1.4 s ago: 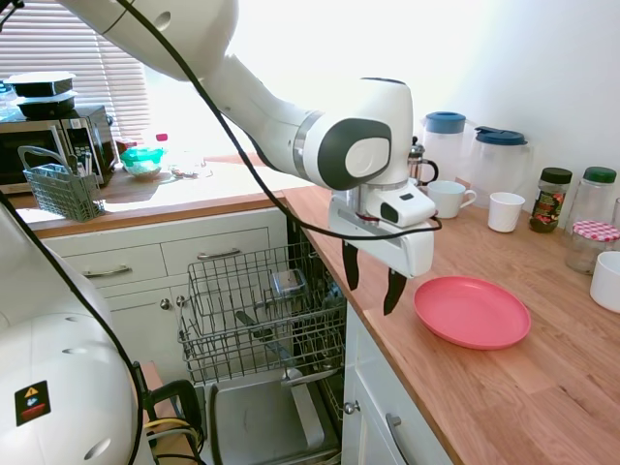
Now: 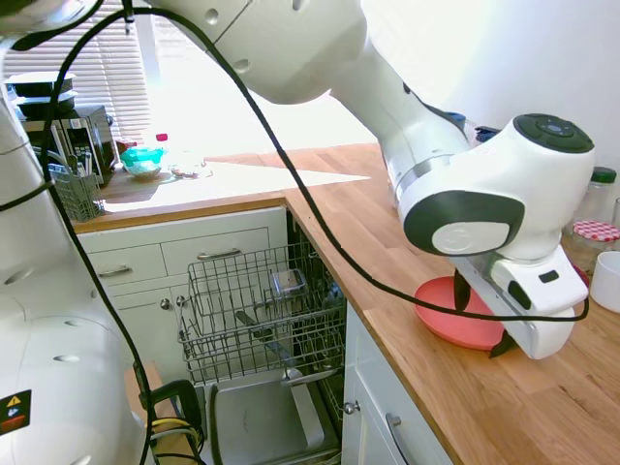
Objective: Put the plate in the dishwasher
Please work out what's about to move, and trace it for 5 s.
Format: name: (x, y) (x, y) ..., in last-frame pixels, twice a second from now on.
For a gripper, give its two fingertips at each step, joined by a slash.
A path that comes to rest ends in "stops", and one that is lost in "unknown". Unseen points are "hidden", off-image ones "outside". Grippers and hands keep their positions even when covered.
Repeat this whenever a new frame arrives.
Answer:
pink plate: (472, 312) (472, 312) (469, 311) (446, 274) (421, 230) (361, 196) (262, 171) (238, 222) (234, 235) (242, 249) (245, 262)
robot gripper: (459, 314)/(490, 357) (470, 323)/(493, 358) (478, 331)/(491, 353) (465, 287)/(473, 302) (449, 235)/(454, 243) (388, 187)/(391, 191) (275, 144)/(279, 144) (238, 191)/(243, 190) (229, 203)/(234, 202) (239, 220)/(244, 218) (243, 232)/(248, 231)

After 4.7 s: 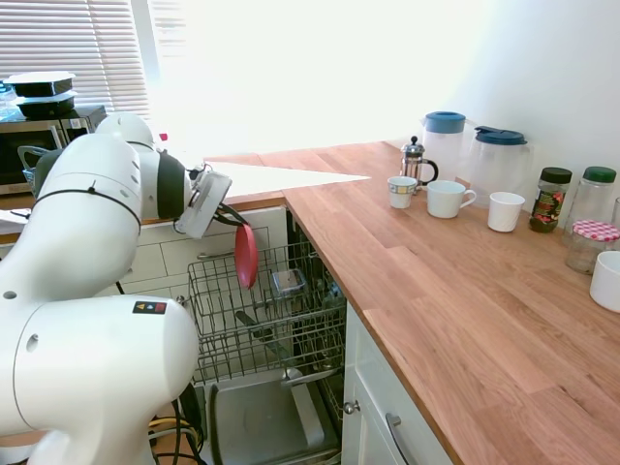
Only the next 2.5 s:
pink plate: (246, 256) (244, 266) (239, 279) (235, 291) (231, 295) (229, 297)
robot gripper: (244, 227)/(249, 226) (243, 236)/(248, 235) (238, 248)/(243, 247) (228, 260)/(235, 259) (225, 260)/(236, 256) (223, 260)/(236, 254)

